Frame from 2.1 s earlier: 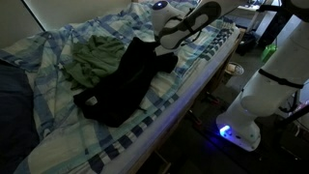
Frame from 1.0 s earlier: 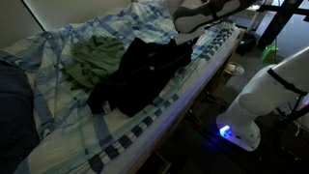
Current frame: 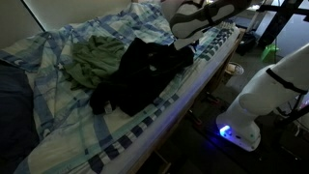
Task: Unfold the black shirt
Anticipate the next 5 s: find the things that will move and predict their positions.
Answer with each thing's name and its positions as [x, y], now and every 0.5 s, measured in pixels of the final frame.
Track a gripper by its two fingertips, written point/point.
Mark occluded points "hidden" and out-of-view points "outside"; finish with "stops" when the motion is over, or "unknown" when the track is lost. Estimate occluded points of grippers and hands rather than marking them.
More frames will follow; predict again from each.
gripper: [194, 51]/[185, 56] [186, 47]/[173, 54] [168, 50]/[156, 56] [157, 53]/[145, 58] [151, 56]/[140, 60] [145, 56]/[139, 58] [146, 53]/[145, 53] [155, 46]/[154, 46] [162, 43]/[162, 44] [163, 47]/[163, 47] [165, 42]/[165, 42]

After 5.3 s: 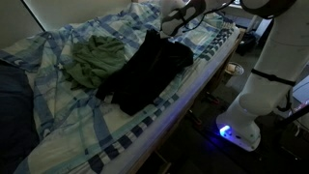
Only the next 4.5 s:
gripper: [165, 41]/[164, 41] [164, 42]/[161, 42] [173, 38]/[164, 40] [186, 37]/[174, 41] [192, 40]/[180, 45] [194, 38]/[181, 42] [198, 34]/[185, 39] [197, 34]/[184, 38] [189, 38]/[176, 42] [198, 34]/[184, 39]

